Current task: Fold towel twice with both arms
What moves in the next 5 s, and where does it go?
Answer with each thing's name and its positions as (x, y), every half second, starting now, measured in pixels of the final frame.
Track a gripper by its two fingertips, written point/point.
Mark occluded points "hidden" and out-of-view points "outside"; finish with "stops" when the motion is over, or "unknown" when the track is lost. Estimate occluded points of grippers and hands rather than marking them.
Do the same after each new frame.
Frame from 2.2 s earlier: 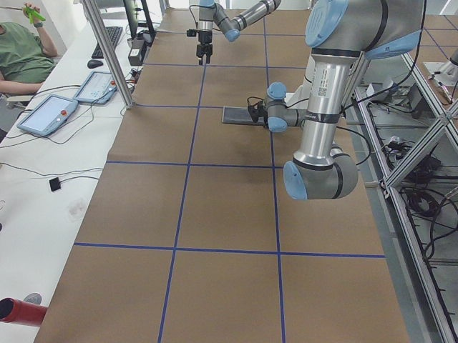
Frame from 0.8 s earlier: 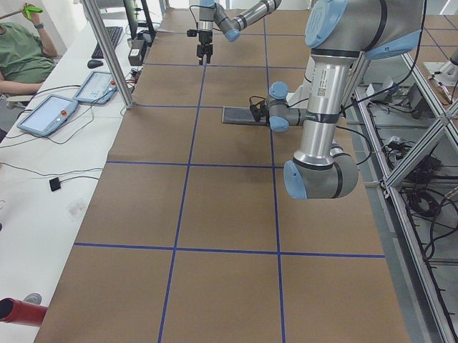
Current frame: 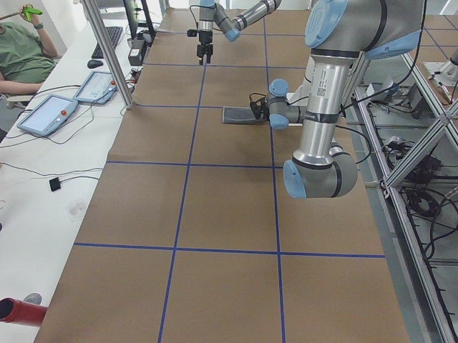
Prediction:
grey towel: (245, 115) (244, 114) (237, 114) (230, 114) (224, 114) stops
robot's left gripper: (265, 117)/(265, 116) (262, 108)/(262, 108) (247, 107)/(247, 106) (234, 104)/(234, 104) (224, 102)/(224, 102) (217, 103)/(217, 102) (214, 107)/(214, 107) (214, 112)/(213, 112) (214, 115)/(212, 113) (217, 117)/(207, 108) (216, 116)/(205, 104)

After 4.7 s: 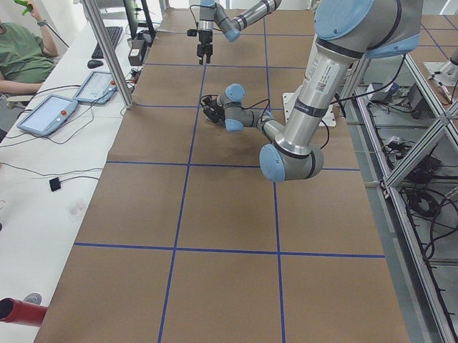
robot's left gripper: (217, 117)/(206, 105) (215, 116)/(203, 105) (211, 115)/(199, 103) (204, 113)/(193, 101) (188, 109)/(177, 95) (172, 120)/(164, 104) (167, 144)/(168, 131) (163, 177)/(172, 161) (175, 219)/(189, 200) (191, 246)/(202, 223) (196, 250)/(204, 225)
robot's right gripper: (201, 64)/(208, 63) (202, 64)/(208, 63) (202, 64)/(208, 63) (202, 64)/(209, 63) (200, 61)/(206, 60) (193, 50)/(199, 48) (193, 33)/(195, 27) (194, 17)/(195, 11) (200, 18)/(200, 12) (207, 9)/(208, 3) outside

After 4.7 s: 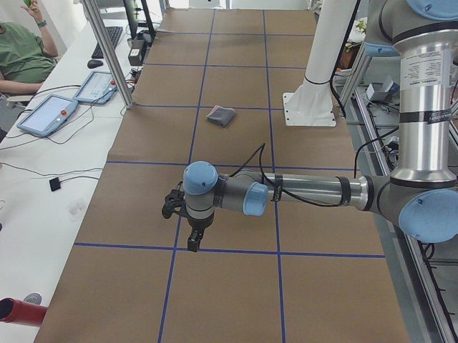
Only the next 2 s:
robot's right gripper: (210, 1)/outside outside (226, 1)/outside stops

